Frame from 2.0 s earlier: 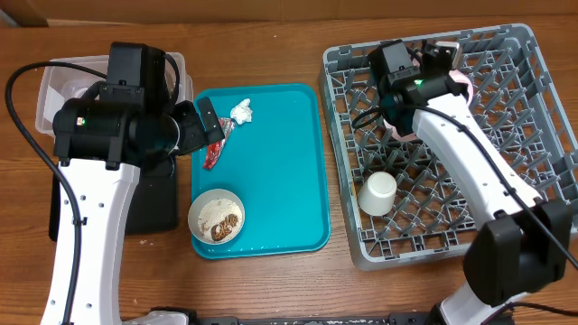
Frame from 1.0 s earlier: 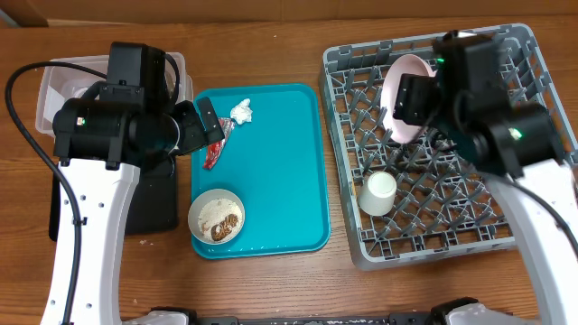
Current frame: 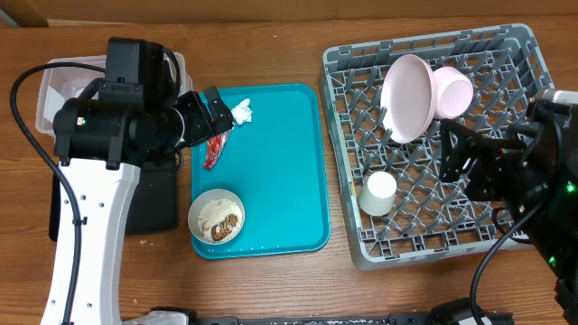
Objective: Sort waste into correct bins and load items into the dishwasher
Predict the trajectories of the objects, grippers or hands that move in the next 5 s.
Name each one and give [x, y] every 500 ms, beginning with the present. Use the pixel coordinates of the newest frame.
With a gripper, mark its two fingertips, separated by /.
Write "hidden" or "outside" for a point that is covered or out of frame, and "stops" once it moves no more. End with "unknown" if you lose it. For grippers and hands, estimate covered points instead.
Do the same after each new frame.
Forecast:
robot's left gripper: [186, 140]/[231, 115] [186, 140]/[231, 115] [186, 140]/[231, 115] [186, 140]/[231, 115] [187, 140]/[231, 115] [187, 140]/[231, 115] [187, 140]/[231, 115] [187, 140]/[231, 115] [191, 142]/[235, 117] [226, 119]/[262, 111] [229, 112]/[260, 108]
robot's right gripper: [444, 126]/[507, 131] [441, 154]/[504, 159] [435, 147]/[496, 147] [424, 164]/[479, 165] [427, 180]/[480, 179] [411, 188]/[458, 187] [405, 183]/[450, 181] [399, 186]/[443, 181] stops

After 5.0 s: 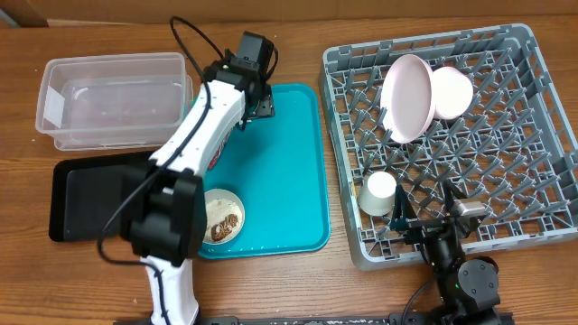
robot's left gripper: [229, 112]/[260, 108] [246, 123]/[246, 123] [245, 98]/[245, 98] [174, 91]/[180, 88] [179, 105]/[200, 97] [197, 131]/[229, 132] [217, 148]/[223, 149] [210, 115]/[210, 115] [155, 105]/[169, 98] [169, 118]/[177, 114] [230, 171]/[243, 170]

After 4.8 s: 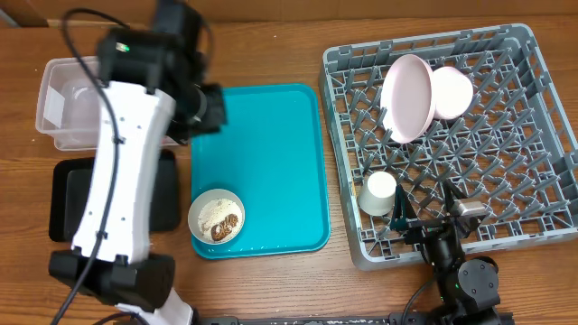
grey bowl: [216, 217] [216, 217] [216, 217] [219, 209] [212, 215] [187, 198] [172, 181] [170, 178] [158, 176] [145, 174] [140, 172]
rice and food scraps: [219, 220] [219, 220] [219, 220] [222, 212] [214, 218] [190, 200] [172, 186] hidden hidden [146, 206] [146, 206]
black tray: [114, 196] [114, 196] [114, 196] [114, 196] [114, 196] [114, 196] [120, 194] [128, 192] stops
robot's left gripper: [209, 135]/[220, 133] [227, 212]/[248, 209] [239, 217]/[249, 215] [245, 204]/[246, 204] [236, 214]/[237, 214] [216, 188]/[216, 188] [186, 159]/[186, 159] [166, 175]/[166, 175] [140, 168]/[140, 168] stops

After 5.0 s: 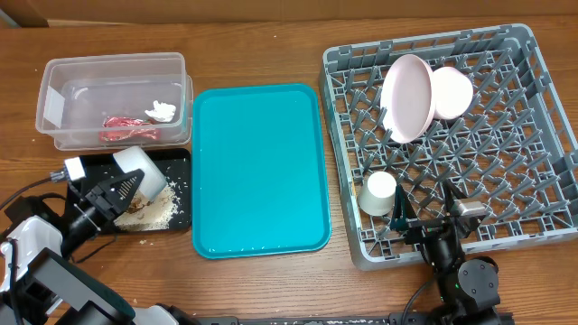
grey bowl: [140, 172] [147, 165] [238, 103] [312, 103] [371, 104] [369, 103] [372, 99] [373, 99] [372, 101] stops
robot's left gripper: [142, 172]/[142, 172] [147, 164]/[147, 164] [242, 114]/[242, 114] [356, 84]/[356, 84] [371, 98]/[372, 97] [372, 87]/[372, 86] [374, 93]/[374, 93] [379, 101]/[379, 101] [378, 100]/[378, 100] [370, 102]/[380, 92] [354, 100]/[364, 82]

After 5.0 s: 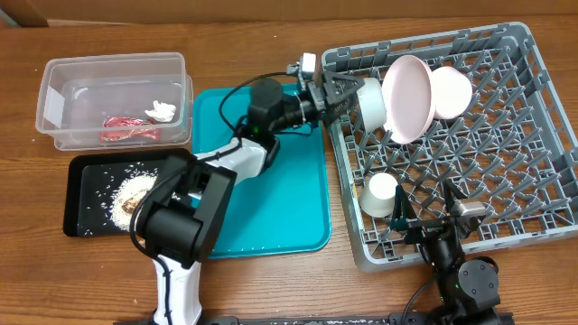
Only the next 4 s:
robot's left gripper: [354, 100]/[364, 82] [323, 104]/[335, 82] [224, 161]/[268, 153] [173, 166]/[226, 162] [133, 148]/[189, 143] [140, 184]/[191, 180] [153, 192]/[197, 185] stops

